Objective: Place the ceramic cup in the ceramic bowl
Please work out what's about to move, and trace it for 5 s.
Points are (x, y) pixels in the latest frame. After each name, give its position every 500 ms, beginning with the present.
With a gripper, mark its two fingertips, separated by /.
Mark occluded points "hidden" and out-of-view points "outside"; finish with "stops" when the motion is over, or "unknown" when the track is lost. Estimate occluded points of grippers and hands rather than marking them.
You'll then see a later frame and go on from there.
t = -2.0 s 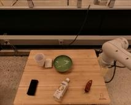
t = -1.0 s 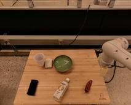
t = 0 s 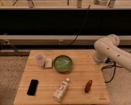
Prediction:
robot's right gripper: (98, 73)/(93, 59) (93, 69)/(87, 56) (85, 66)/(79, 53) (79, 65)/(72, 52) (76, 63)/(68, 51) (72, 61)/(63, 51) (67, 61)/(58, 51) (64, 60)/(54, 51) (62, 60)/(51, 51) (59, 60)/(48, 52) (56, 61)/(46, 53)

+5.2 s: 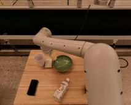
translucent white cup: (40, 60) (40, 60) (40, 60) (40, 60) (40, 60) (40, 60) (43, 59) (47, 58) (52, 56) (58, 55) (63, 54)
white sponge: (49, 63) (49, 63) (49, 63) (49, 63) (49, 63) (49, 63) (51, 63) (54, 63) (59, 63) (62, 63) (65, 63)
green ceramic bowl: (63, 64) (63, 64) (63, 64) (63, 64) (63, 64) (62, 64) (63, 64) (66, 64) (70, 64) (74, 64) (76, 64)
robot's right gripper: (56, 61)/(45, 54) (54, 61)/(43, 55) (53, 62)/(42, 56) (51, 63)/(40, 58) (51, 64)/(40, 59) (50, 64)/(42, 61) (47, 63)/(46, 62) (52, 61)/(51, 60) (55, 59)/(54, 59) (61, 58)/(60, 58) (67, 57)/(66, 57)

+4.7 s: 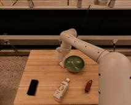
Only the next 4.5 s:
translucent white cup: (60, 54) (65, 54) (69, 54) (73, 55) (75, 55) (77, 56) (80, 56) (81, 56) (82, 59) (83, 59)
white sponge: (63, 63) (66, 63) (68, 63) stops
green ceramic bowl: (75, 64) (77, 64) (80, 64) (81, 64) stops
robot's right gripper: (63, 58)/(62, 57) (68, 57)/(67, 56) (72, 58)/(71, 57) (77, 59)/(76, 58) (80, 59)/(79, 59) (82, 60)/(81, 59) (84, 62)/(81, 58) (86, 62)/(82, 58) (87, 62)/(82, 58) (87, 63)/(82, 57)

